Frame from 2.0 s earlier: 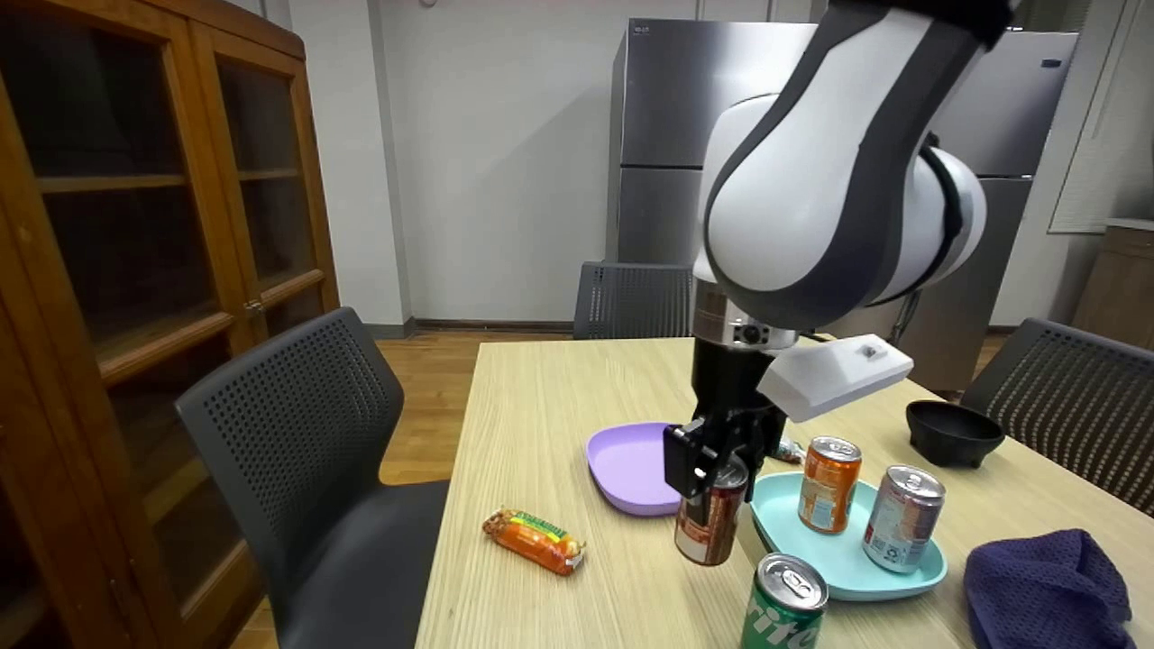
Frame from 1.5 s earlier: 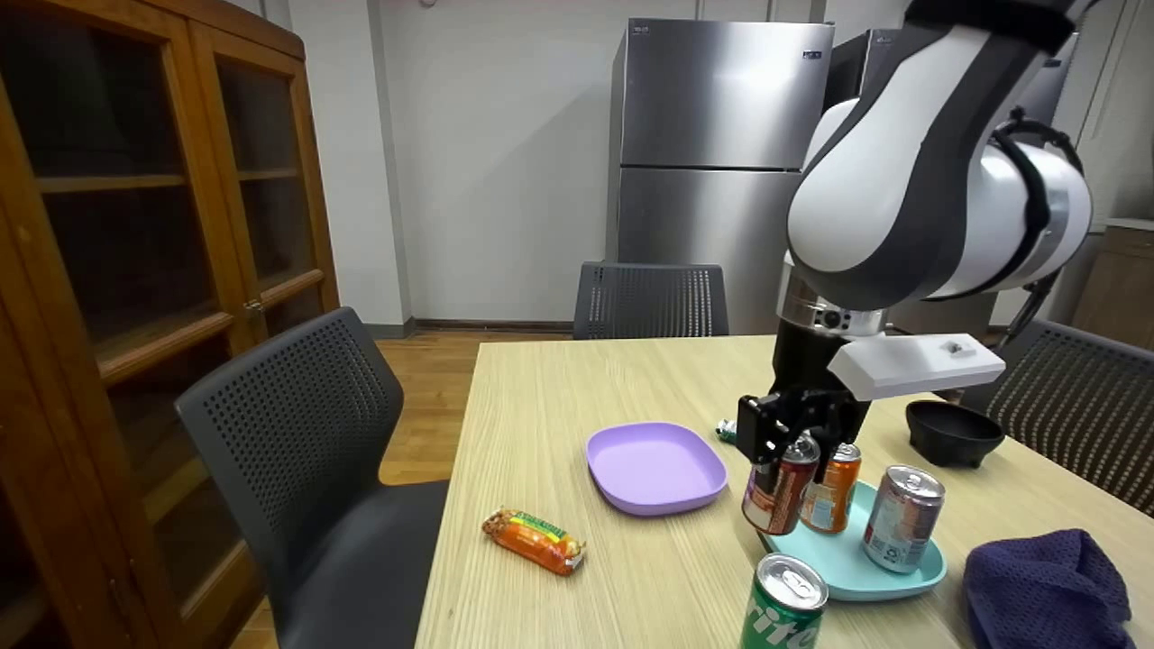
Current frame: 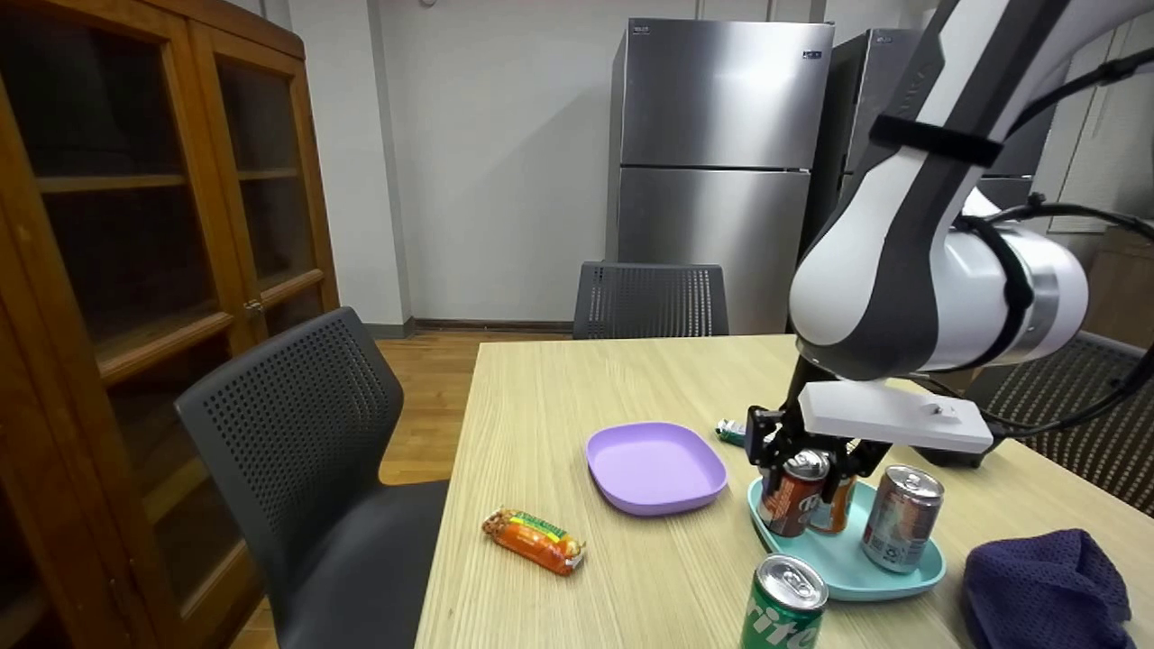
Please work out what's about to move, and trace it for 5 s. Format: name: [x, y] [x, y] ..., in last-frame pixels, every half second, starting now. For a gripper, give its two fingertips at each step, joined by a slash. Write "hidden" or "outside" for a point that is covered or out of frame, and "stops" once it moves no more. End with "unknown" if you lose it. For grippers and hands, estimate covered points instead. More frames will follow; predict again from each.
gripper: [820, 495]/[769, 492] [812, 495]/[739, 489] [814, 485]/[738, 478] [836, 468]/[756, 461] [847, 456]/[765, 453] [806, 463]/[729, 471] [779, 474]/[704, 491] [780, 473]/[706, 490] [719, 443]/[654, 469] [638, 441]/[576, 470] [586, 468]/[525, 499]

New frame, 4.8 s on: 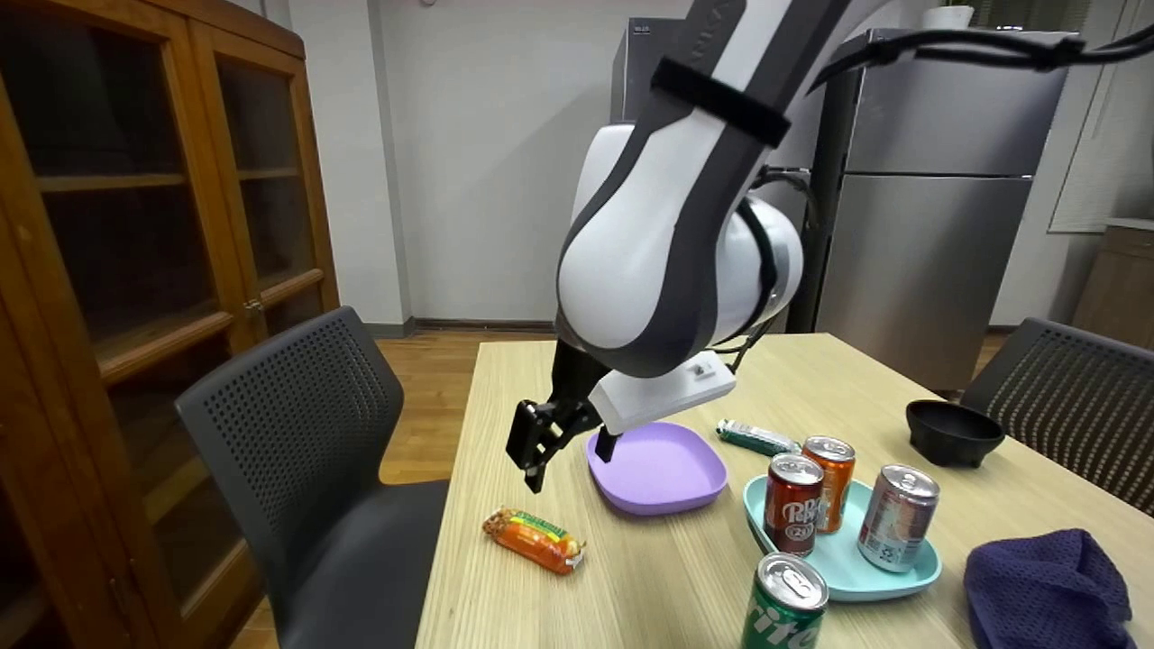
orange snack bar: [534, 541] [534, 541] [534, 541] [534, 541] [540, 528] [557, 496] [574, 464] [609, 440] [626, 442] [630, 452] [629, 464]
gripper: [598, 456]/[537, 486] [579, 477]/[520, 511] [569, 490]/[514, 528] [564, 516]/[510, 558] [550, 528]/[514, 558] [545, 529]/[521, 549] [579, 469]/[555, 484] [624, 433]/[599, 442] [643, 432]/[617, 439] [642, 452]/[615, 458] [640, 454]/[613, 460]

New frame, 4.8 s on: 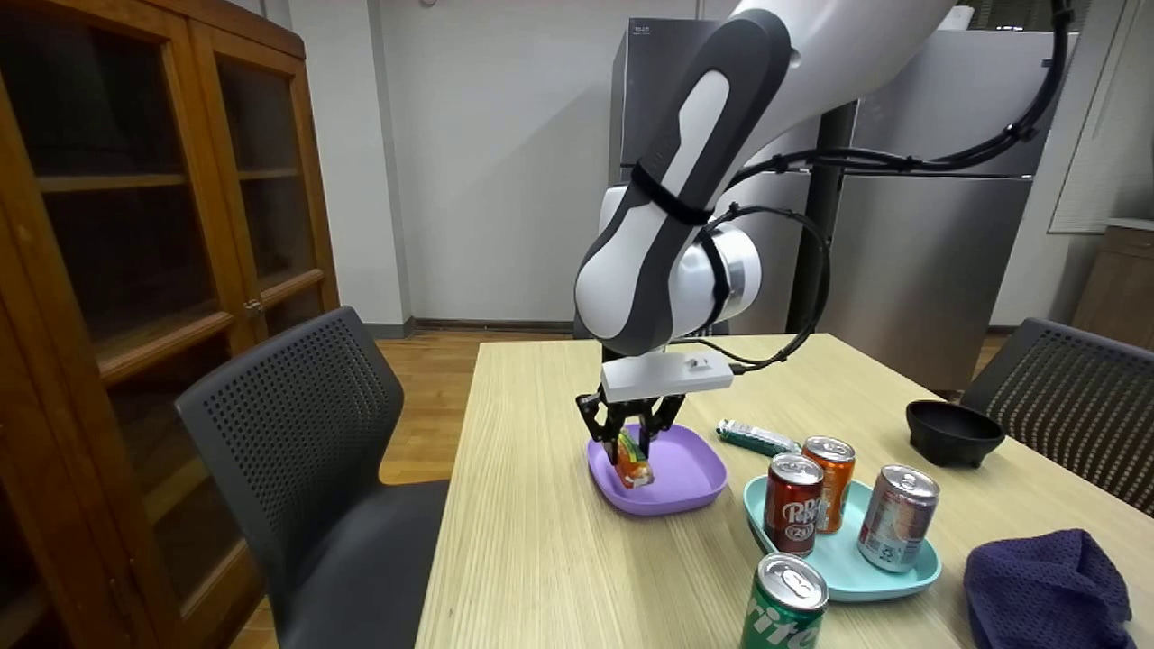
gripper: [641, 455]/[614, 461] [643, 448]/[598, 458] [645, 412]/[586, 422] [652, 381]/[591, 391] [654, 383]/[592, 394] [654, 383]/[592, 394] [654, 383]/[592, 394] [654, 384]/[593, 394] [710, 350]/[652, 351] [779, 327]/[723, 320] [782, 337]/[724, 323]

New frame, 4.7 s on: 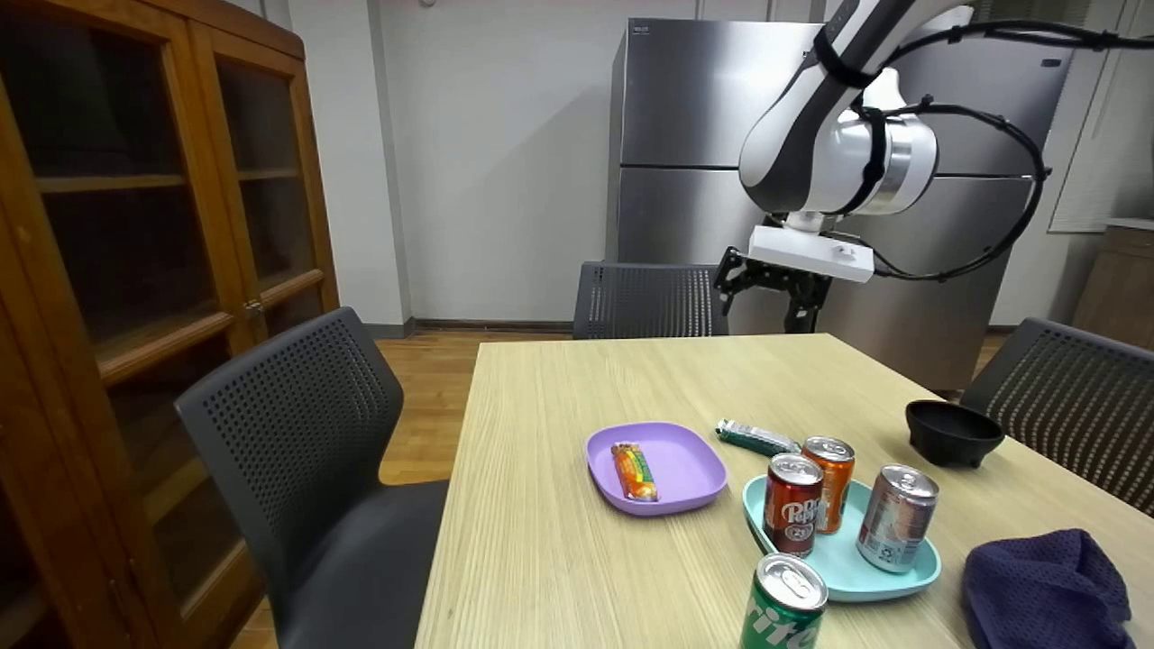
gripper: [784, 325]/[727, 315] [773, 349]/[714, 335] [770, 349]/[711, 338] [772, 360]/[713, 346] [773, 390]/[719, 366] [781, 412]/[737, 382] [793, 426]/[763, 396] [786, 435]/[774, 406] [772, 446]/[771, 418] [767, 452]/[768, 424] [764, 452]/[764, 431]

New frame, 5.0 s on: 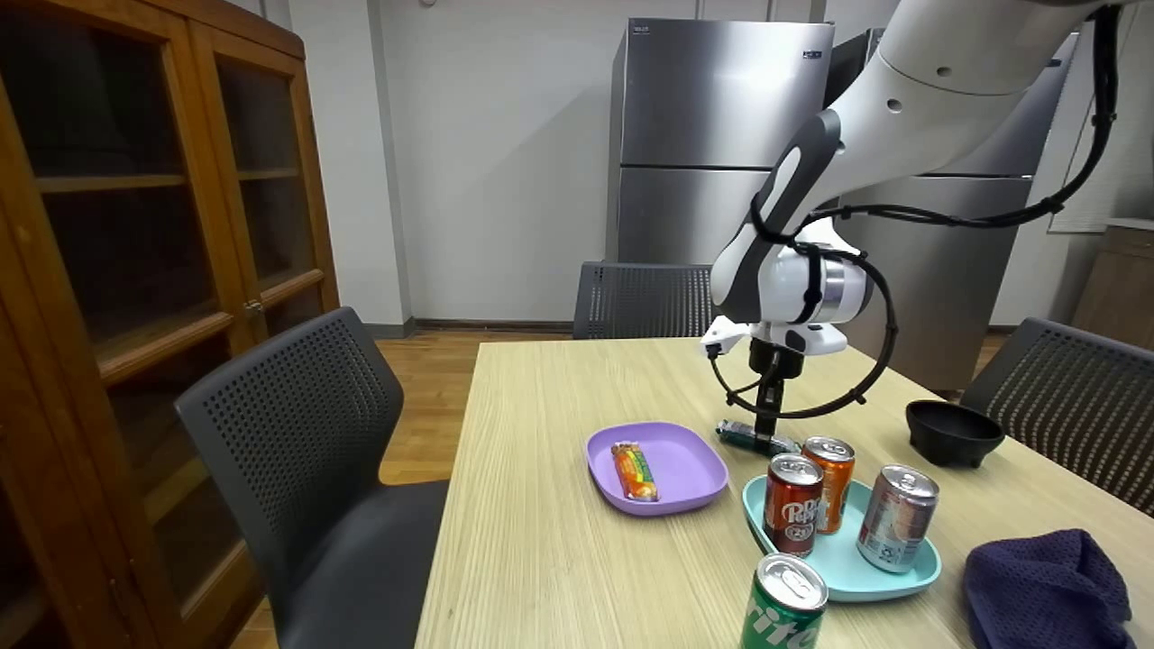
green and silver snack bar: [759, 440] [761, 435] [766, 411] [751, 396] [709, 393] [700, 415] [698, 424] [681, 419] [661, 428] [651, 438] [653, 453]
gripper: [764, 452]/[764, 431] [766, 446]/[766, 435] [772, 416]/[771, 404] [760, 404]/[752, 393] [720, 399]/[707, 388] [713, 417]/[694, 408] [715, 423]/[693, 417] [697, 417]/[673, 414] [674, 424]/[651, 423] [658, 433]/[636, 434] [661, 441]/[633, 443]

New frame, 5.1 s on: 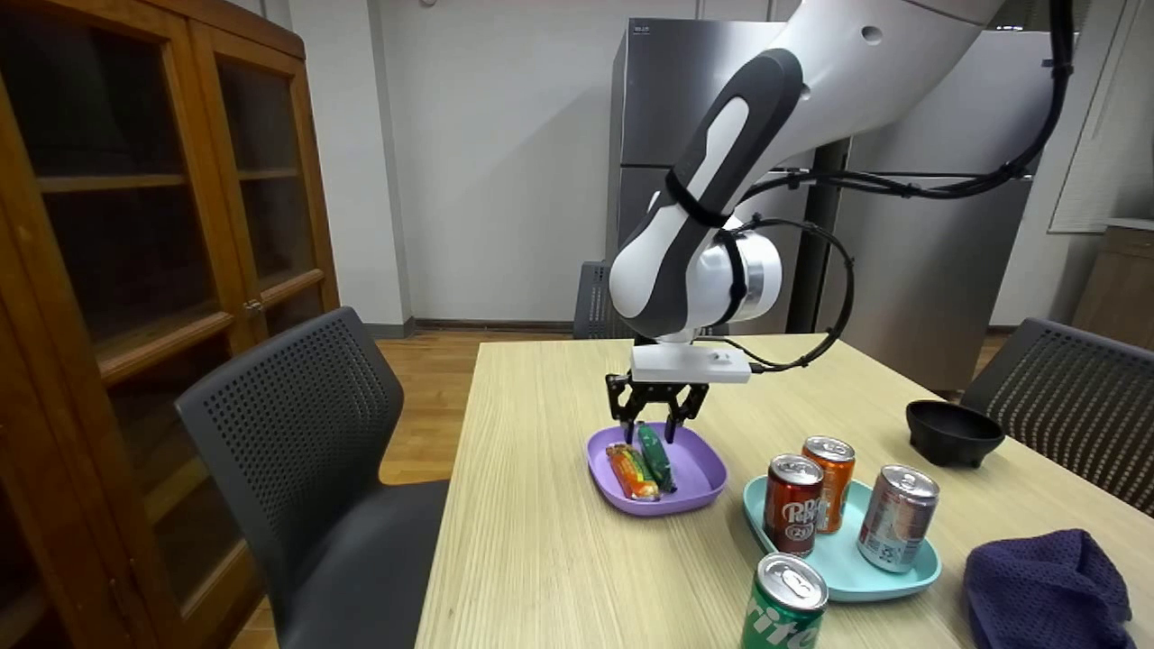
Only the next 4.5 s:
gripper: [666, 439]/[630, 441] [680, 432]/[622, 430] [696, 418]/[636, 410] [709, 413]/[648, 405] stops

